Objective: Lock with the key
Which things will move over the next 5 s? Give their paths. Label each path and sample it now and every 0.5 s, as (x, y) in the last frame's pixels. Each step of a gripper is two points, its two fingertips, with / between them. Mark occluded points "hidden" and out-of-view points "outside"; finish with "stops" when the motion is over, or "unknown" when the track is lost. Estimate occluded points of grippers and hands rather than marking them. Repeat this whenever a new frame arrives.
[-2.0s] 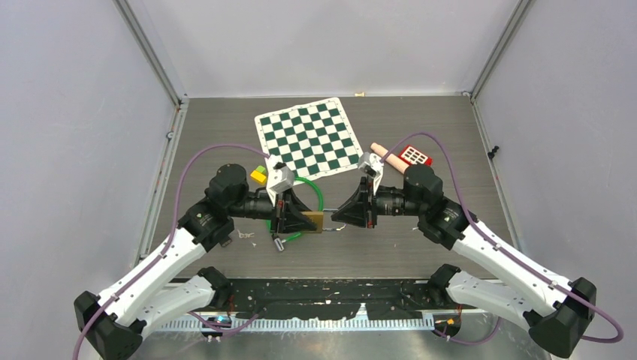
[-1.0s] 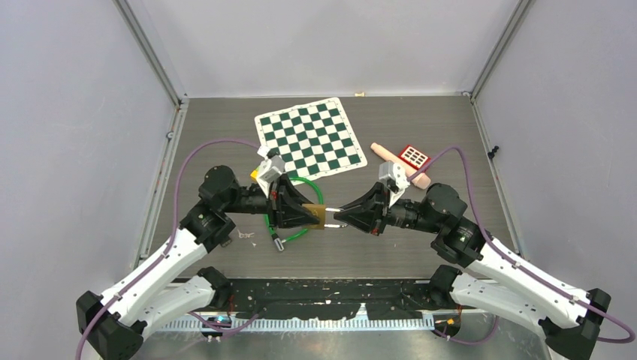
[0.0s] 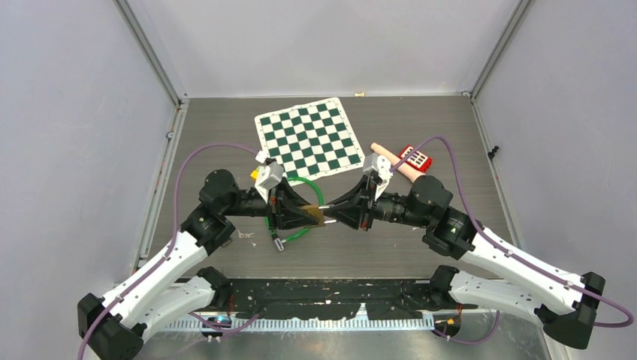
brass padlock: (320, 215) (320, 208) (319, 214) (319, 217) (320, 217) (320, 216) (315, 221) (322, 216) (346, 223) stops
robot's left gripper: (320, 215)/(320, 220) (317, 207)/(318, 212) (315, 215)/(316, 220) (316, 219)/(316, 223) (319, 218)/(319, 222) (320, 217)/(320, 221) (320, 216)/(319, 220) (324, 211)/(325, 221) (324, 182)/(329, 208) (343, 209)/(341, 231) (342, 226)/(339, 236)
robot's right gripper: (322, 212)/(323, 207) (332, 217)/(341, 196) (333, 218)/(341, 201) (335, 216)/(336, 215) (335, 219)/(336, 217) (332, 219)/(333, 218) (322, 228)/(323, 226) (330, 228)/(331, 226) (350, 219)/(351, 217) (345, 219)/(346, 217) (340, 224)/(341, 221)

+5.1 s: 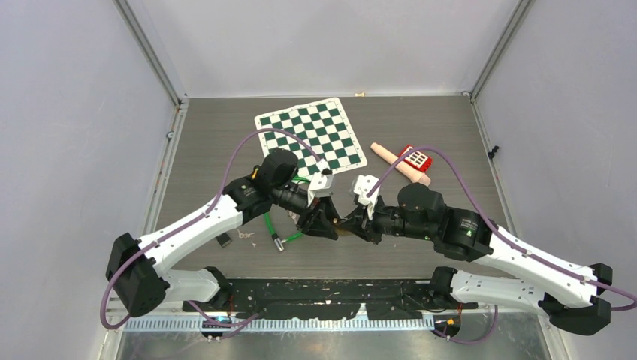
brass padlock: (344, 226) (343, 225) (345, 205) (329, 177) (320, 166) (318, 168) (320, 176) (321, 180) (320, 179) (322, 187) (308, 190)
robot's left gripper: (341, 227)/(338, 238) (344, 226)/(342, 233) (342, 212)/(342, 215) (325, 173)/(326, 175) (324, 168)/(325, 171) (323, 172)/(323, 175) (324, 178)/(324, 180) (324, 185)/(324, 188) (321, 175)/(321, 178) (326, 186)/(326, 189) (310, 187)/(310, 190)
robot's right gripper: (340, 224)/(341, 221) (339, 223)/(340, 220) (334, 217)/(352, 190) (339, 200)/(352, 186) (310, 206)/(321, 188) (310, 193)/(311, 190) (313, 201)/(313, 199) (312, 209)/(313, 208) (307, 199)/(308, 198) (318, 210)/(319, 208) (305, 212)/(306, 210)

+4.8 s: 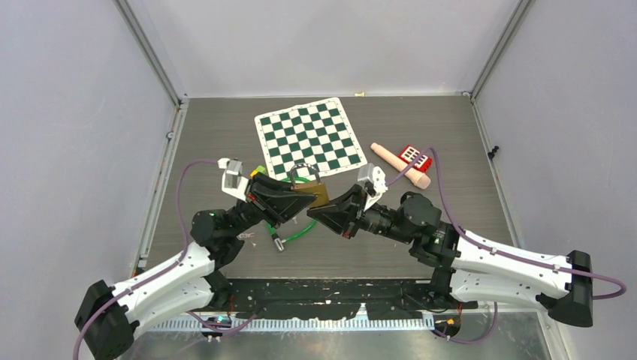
brass padlock: (309, 189) (307, 191) (306, 186) (308, 198) (310, 198) (310, 182) (298, 160) (277, 134) (268, 131) (261, 153) (253, 160)
robot's left gripper: (313, 187)/(313, 191) (311, 190)/(311, 193) (307, 182)/(307, 184) (313, 198)/(313, 202) (312, 194)/(313, 197) (313, 184)/(314, 187) (310, 166)/(310, 168) (282, 128)/(282, 129) (275, 134)/(276, 136) (262, 156)/(265, 156) (256, 163)/(259, 164)
robot's right gripper: (309, 211)/(309, 210) (305, 215)/(306, 213) (302, 210)/(302, 207) (307, 225)/(307, 223) (303, 221)/(304, 219) (306, 212)/(307, 210) (303, 196)/(303, 195) (302, 236)/(311, 219) (315, 230)/(327, 214) (299, 269)/(308, 254) (295, 273)/(298, 267)

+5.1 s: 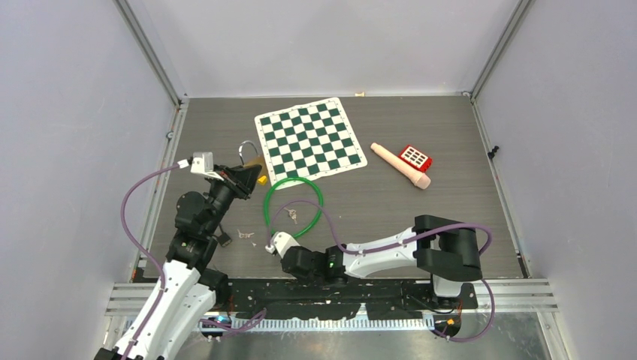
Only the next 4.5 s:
brass padlock: (251, 162) (251, 163) (242, 167) (236, 167) (264, 178) (320, 214) (353, 222) (366, 226) stops
robot's left gripper: (255, 164)/(258, 164) (254, 166)/(257, 166) (245, 170)/(248, 170) (238, 170)/(241, 170) (268, 181)/(271, 181) (321, 217)/(324, 218) (364, 220)/(366, 220) (361, 225)/(379, 226) (325, 201)/(353, 207) (220, 188)/(251, 189)
robot's right gripper: (298, 268)/(298, 268) (300, 262)/(305, 255) (284, 264)/(294, 252) (297, 255)/(298, 253) (341, 233)/(341, 233) (378, 223)/(378, 223) (390, 204)/(397, 205) (397, 207)/(406, 209) (406, 196)/(435, 204) (481, 186)/(509, 201)

